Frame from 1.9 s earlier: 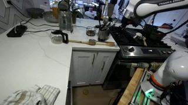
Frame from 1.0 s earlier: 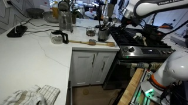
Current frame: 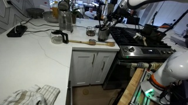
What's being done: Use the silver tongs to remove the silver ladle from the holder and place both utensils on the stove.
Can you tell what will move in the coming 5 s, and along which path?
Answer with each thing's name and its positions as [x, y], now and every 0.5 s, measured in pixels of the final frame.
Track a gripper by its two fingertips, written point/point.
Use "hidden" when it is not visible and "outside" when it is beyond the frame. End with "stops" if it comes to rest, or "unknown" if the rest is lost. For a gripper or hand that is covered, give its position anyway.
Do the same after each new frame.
gripper: [114, 25]/[107, 23] [114, 25]/[106, 22] [113, 25]/[106, 21] [111, 24]/[104, 19] [109, 26]/[103, 21] [107, 28]/[103, 25] [106, 29]/[103, 27] [105, 30]/[102, 28] [103, 30]/[102, 29] [103, 28]/[103, 28] [104, 26]/[103, 26]

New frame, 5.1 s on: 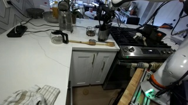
silver ladle: [107, 24] [107, 23] [107, 22] [107, 21] [108, 19] [108, 17] [108, 16] [108, 14] [109, 13] [110, 13] [117, 12]
gripper: [104, 26]/[103, 25] [104, 24]/[104, 24] [104, 23]/[104, 23] [104, 22]/[103, 21] [105, 19]/[104, 18] [106, 16]/[105, 16] [106, 13]/[106, 13] [106, 11]/[106, 10] [107, 9]/[106, 8] [108, 10]/[107, 9] [115, 8]/[114, 8]

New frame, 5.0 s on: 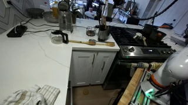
silver ladle: [117, 12] [126, 16] [134, 20] [140, 23] [145, 26] [148, 28] [151, 30] [147, 32] [143, 34] [141, 35] [139, 36]
gripper: [115, 8]/[114, 8] [122, 10]/[121, 10] [134, 14]/[134, 14] [143, 18]/[142, 18] [143, 18]/[142, 18] [143, 22]/[142, 22] [145, 24]/[144, 24] [143, 25]/[142, 25] [139, 28]/[138, 28] [137, 29]/[137, 29] [138, 29]/[136, 29]

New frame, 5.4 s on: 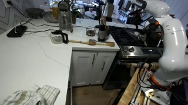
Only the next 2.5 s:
gripper: [138, 29]/[137, 29] [140, 24]/[137, 25] [145, 17]/[138, 17] [144, 17]/[135, 17] [137, 16]/[128, 17] [118, 17]/[111, 19]

